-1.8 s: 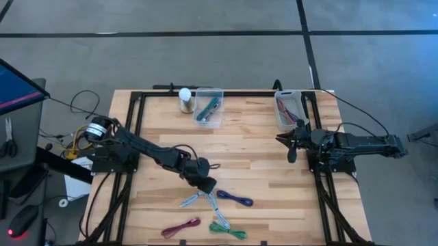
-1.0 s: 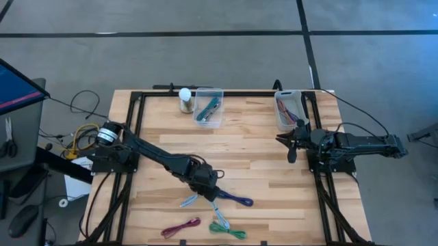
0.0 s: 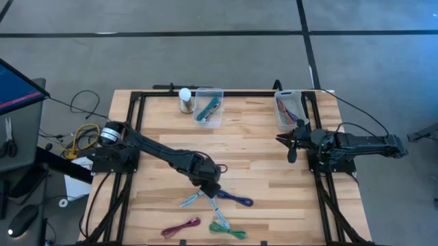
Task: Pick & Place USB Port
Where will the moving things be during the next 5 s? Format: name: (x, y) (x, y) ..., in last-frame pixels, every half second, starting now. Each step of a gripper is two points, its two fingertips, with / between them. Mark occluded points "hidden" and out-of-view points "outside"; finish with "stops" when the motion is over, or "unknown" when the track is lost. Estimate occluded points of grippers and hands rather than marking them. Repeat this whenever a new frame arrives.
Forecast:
light blue coiled cable: (194, 197) (194, 197) (195, 197) (201, 189) (209, 151) (214, 113) (214, 105) (214, 105) stops
robot's left gripper: (203, 184)/(207, 188) (200, 188)/(203, 191) (200, 189)/(202, 192) (208, 182)/(208, 182) (212, 147)/(212, 147) (220, 111)/(220, 111) (215, 96)/(215, 96) (215, 94)/(216, 94) (213, 98)/(213, 98) (212, 97)/(213, 97) (212, 93)/(216, 95)

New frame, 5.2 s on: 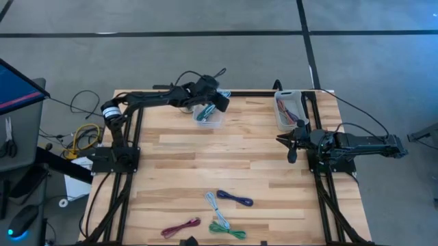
robot's left gripper: (219, 94)/(222, 96) (230, 104)/(232, 107) (229, 97)/(230, 100) (229, 93)/(230, 96) (223, 129)/(223, 132) (204, 165)/(204, 166) (195, 203)/(195, 203) (195, 213)/(195, 213) (190, 203)/(191, 206) (187, 205)/(189, 211) (190, 212)/(194, 220)

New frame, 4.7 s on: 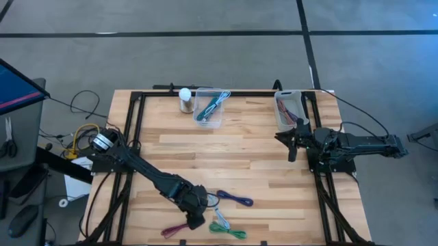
maroon coiled cable: (181, 228) (180, 228) (180, 229) (187, 217) (195, 203) (203, 184) (206, 147) (210, 109) (209, 96) (206, 99) (202, 102)
robot's left gripper: (193, 209)/(196, 216) (189, 219)/(192, 227) (190, 222)/(192, 228) (191, 224)/(192, 226) (196, 219)/(196, 220) (213, 172)/(213, 174) (216, 118)/(217, 120) (213, 84)/(214, 85) (216, 89)/(218, 89) (209, 86)/(210, 86) (204, 90)/(205, 90)

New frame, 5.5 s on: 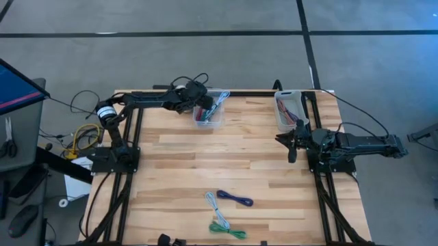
robot's left gripper: (196, 95)/(201, 97) (207, 93)/(214, 95) (209, 94)/(214, 96) (206, 93)/(211, 95) (208, 91)/(214, 94) (219, 132)/(220, 137) (216, 167)/(215, 174) (215, 166)/(213, 174) (186, 146)/(186, 147) (178, 146)/(178, 146) (180, 149)/(180, 149)
robot's right gripper: (275, 138)/(276, 136) (275, 138)/(276, 136) (275, 138)/(276, 136) (275, 139)/(276, 136) (275, 138)/(276, 136) (275, 138)/(275, 135) (274, 139)/(275, 137) (272, 151)/(272, 148) (271, 147)/(270, 144) (267, 145)/(267, 143) (259, 149)/(260, 146)

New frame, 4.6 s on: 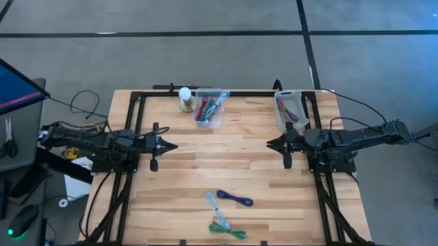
navy coiled cable: (235, 198) (235, 198) (235, 198) (235, 198) (234, 198) (234, 198) (231, 190) (226, 170) (218, 131) (212, 111) (209, 105)
robot's right gripper: (266, 146)/(266, 143) (257, 155)/(257, 153) (252, 188)/(252, 185) (246, 202)/(247, 197) (243, 206)/(244, 200) (243, 201)/(243, 200) (243, 199)/(243, 199) (236, 172)/(236, 172) (227, 135)/(227, 135) (218, 119)/(218, 119) (214, 113)/(214, 113)

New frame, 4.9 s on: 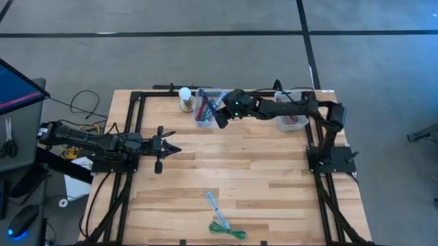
robot's right gripper: (214, 112)/(214, 112) (215, 114)/(215, 114) (211, 111)/(213, 110) (207, 146)/(206, 143) (207, 169)/(205, 166) (210, 182)/(209, 179) (218, 179)/(219, 176) (219, 193)/(222, 188) (218, 207)/(219, 203) (210, 214)/(212, 209) (214, 210)/(217, 205)

